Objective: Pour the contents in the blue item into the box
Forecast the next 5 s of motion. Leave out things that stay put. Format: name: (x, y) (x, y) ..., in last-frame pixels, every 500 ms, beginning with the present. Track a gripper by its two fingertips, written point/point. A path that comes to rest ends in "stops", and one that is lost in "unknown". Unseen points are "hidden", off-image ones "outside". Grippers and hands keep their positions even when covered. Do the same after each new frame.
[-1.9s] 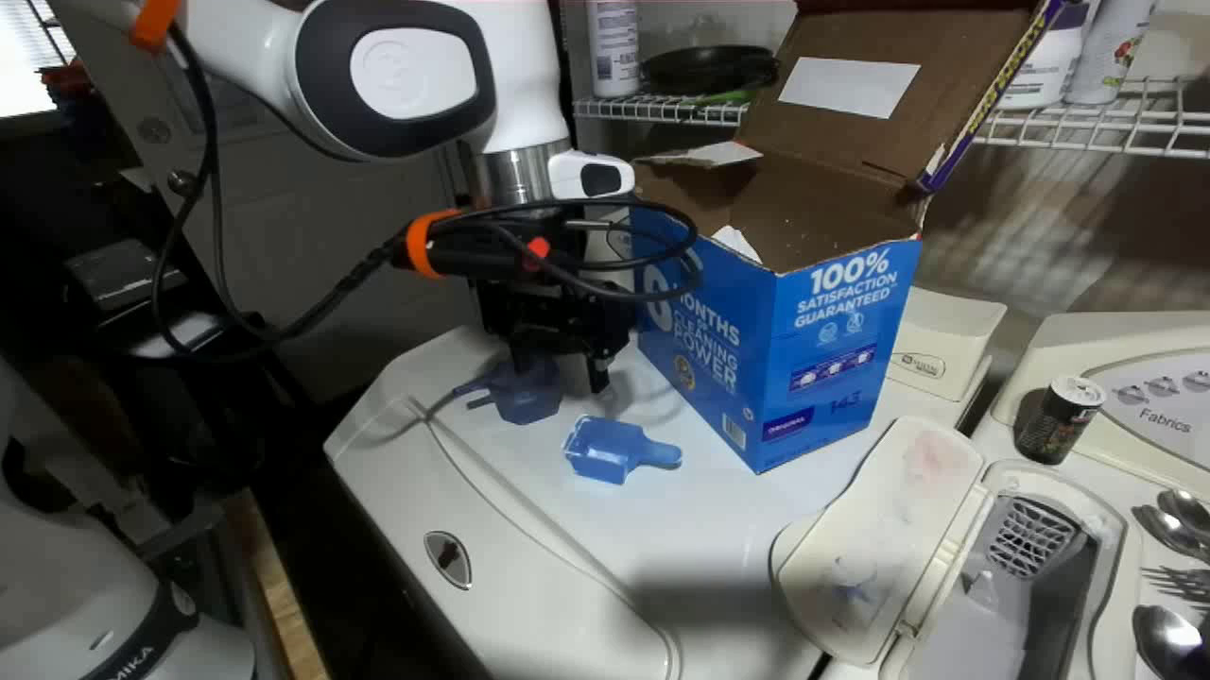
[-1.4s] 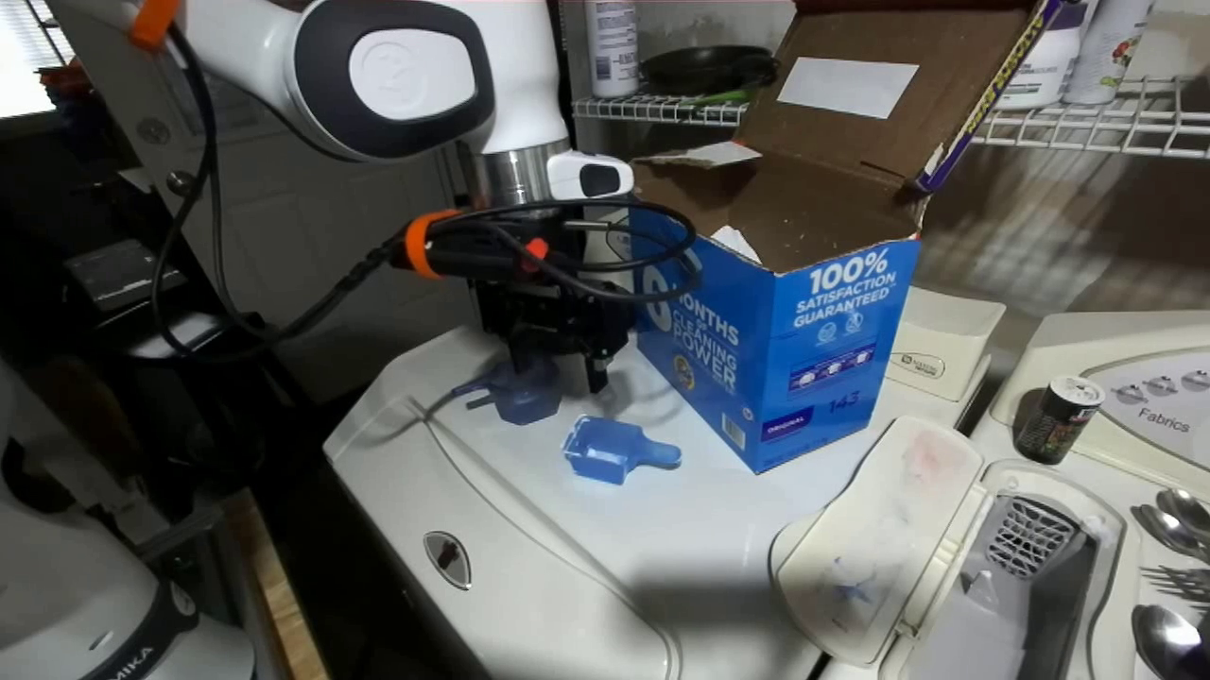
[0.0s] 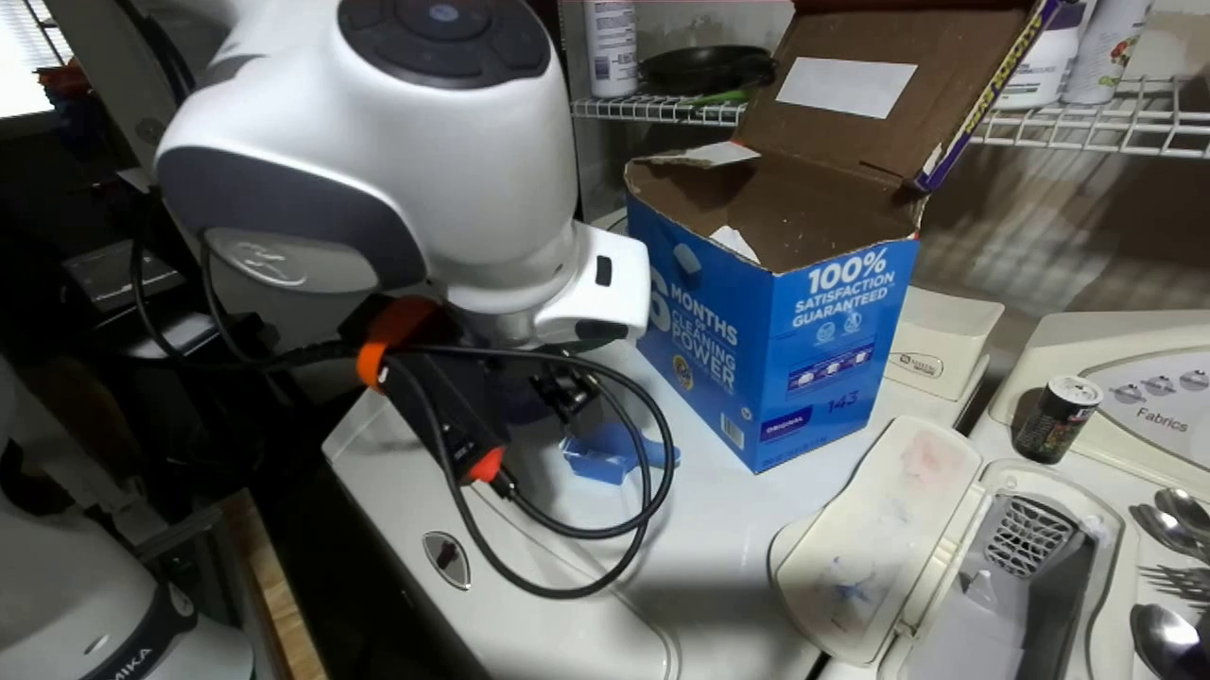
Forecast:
gripper: (568, 426)/(512, 365) (594, 459)/(549, 376) (624, 488)/(585, 396) (601, 465)/(570, 373) (614, 473)/(595, 381) (631, 490)/(619, 405) (648, 488)/(636, 410) (651, 464)/(645, 424) (651, 446)/(651, 445) (650, 443)/(650, 442) (643, 420)/(643, 418)

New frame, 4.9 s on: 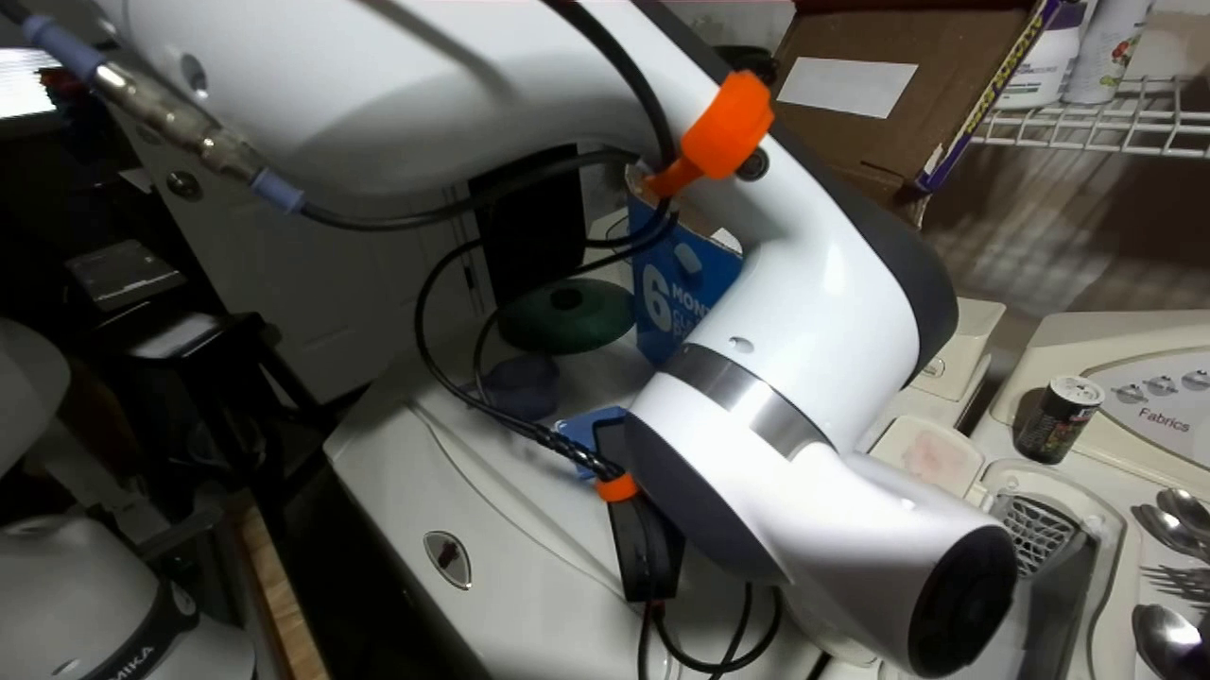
light blue plastic scoop: (609, 442) (598, 421) hidden (563, 276) (568, 212) (619, 158) (699, 132) (779, 105) (815, 131) (812, 153) (790, 139)
gripper: (644, 426)/(644, 425) (636, 405)/(635, 403) (598, 353)/(598, 351) (569, 274)/(568, 272) (585, 162)/(584, 160) (629, 89)/(627, 87) (696, 10)/(694, 8) (803, 13)/(801, 12) (831, 58)/(829, 58) (796, 103)/(794, 104) (754, 82)/(752, 84)

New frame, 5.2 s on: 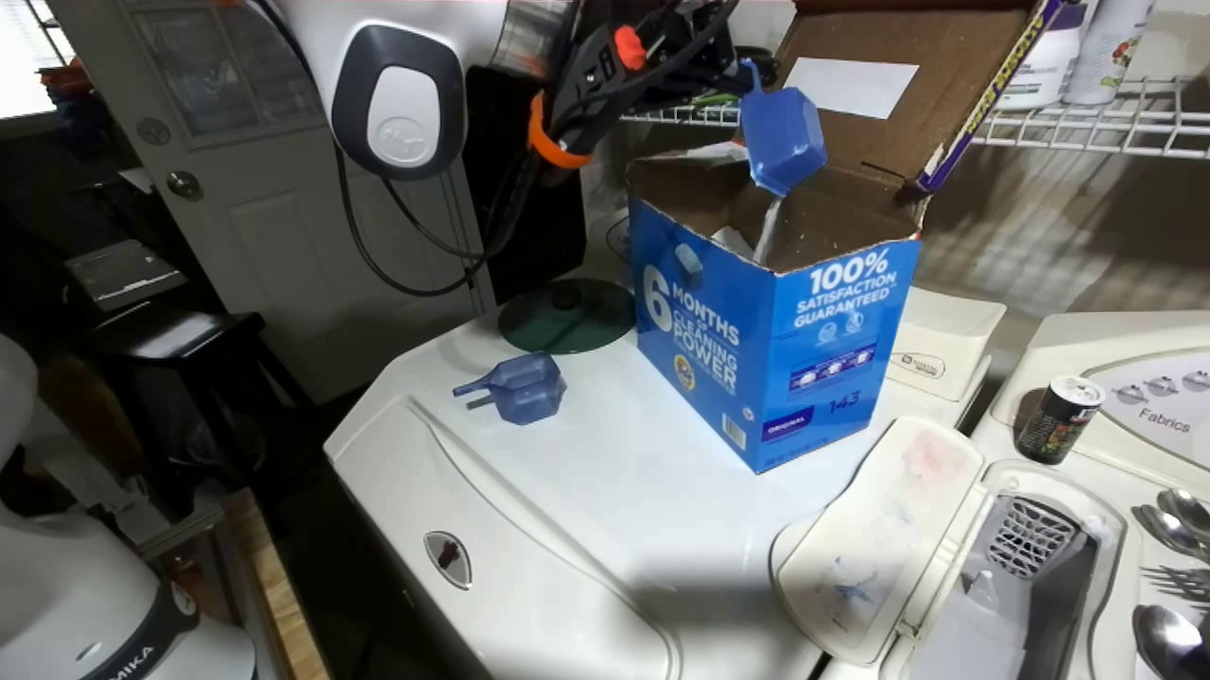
light blue plastic scoop: (781, 134) (765, 100) (762, 64) (765, 57) (768, 58) (770, 51) (772, 44) (776, 36) (785, 26) (777, 16) (749, 6)
gripper: (746, 81)/(744, 83) (721, 56)/(720, 58) (713, 23)/(712, 25) (711, 25)/(710, 27) (721, 10)/(719, 13) outside outside outside outside outside outside

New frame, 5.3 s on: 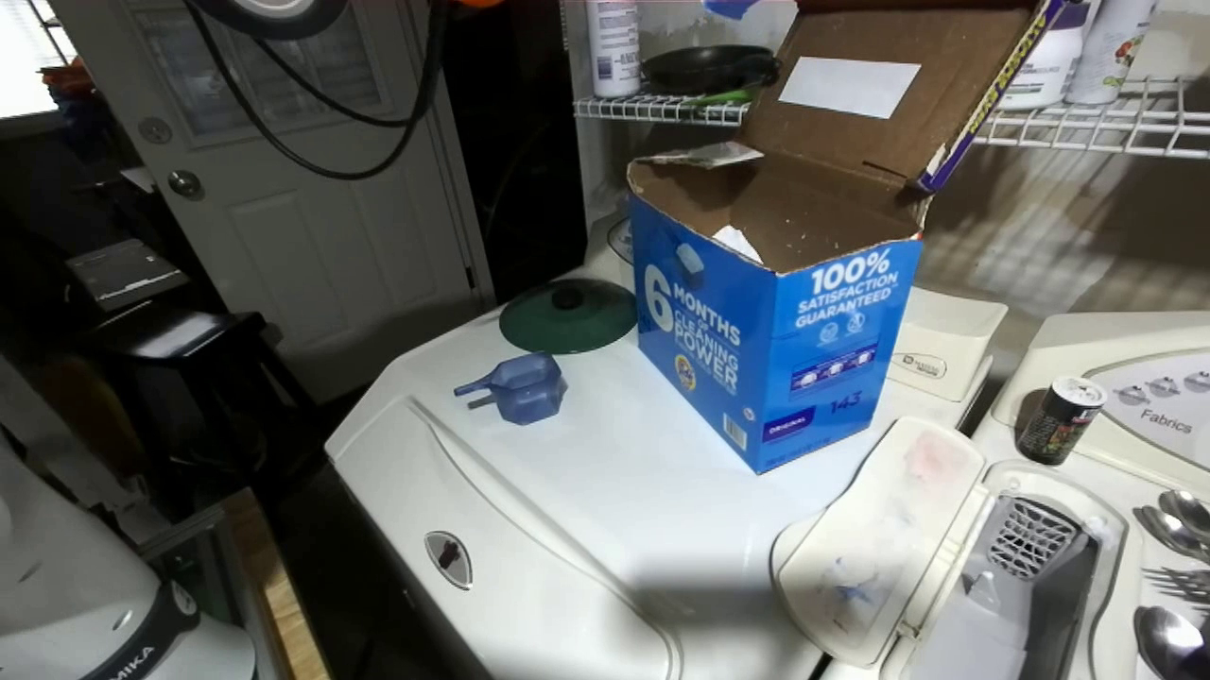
light blue plastic scoop: (734, 0) (764, 14) (734, 75) (708, 130) (693, 166) (682, 226) (664, 270) (651, 307) (643, 337) (634, 364) (637, 384)
gripper: outside outside outside (740, 50)/(739, 48) (731, 103)/(730, 101) (719, 182)/(718, 180) (708, 235)/(707, 233) (684, 273)/(684, 270) (683, 312)/(683, 310) (680, 342)/(680, 340) (677, 363)/(677, 361)

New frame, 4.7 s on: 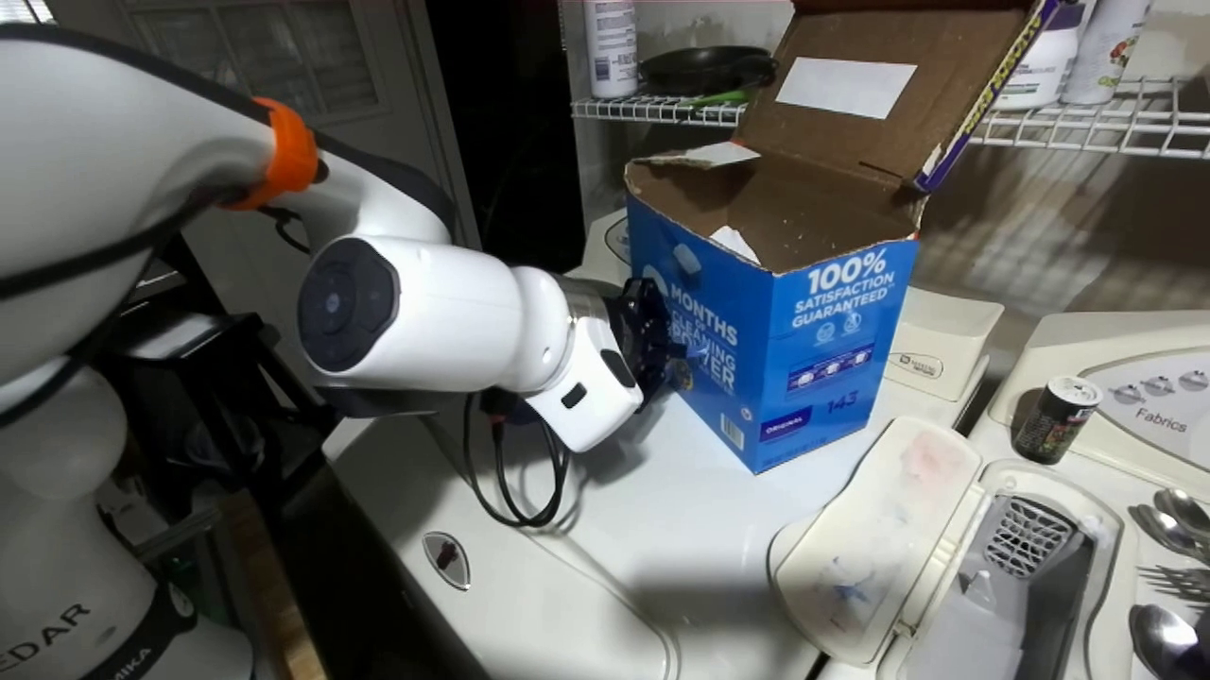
light blue plastic scoop: (631, 374) (641, 392) (637, 400) (648, 404) stops
gripper: (678, 352)/(679, 350) (677, 375)/(677, 373) (671, 397)/(672, 395) (665, 417)/(671, 381) (657, 438)/(670, 365) (653, 447)/(668, 372) (654, 449)/(669, 373) (639, 430)/(649, 359) (626, 435)/(631, 366) (623, 458)/(629, 389) (626, 485)/(631, 414)

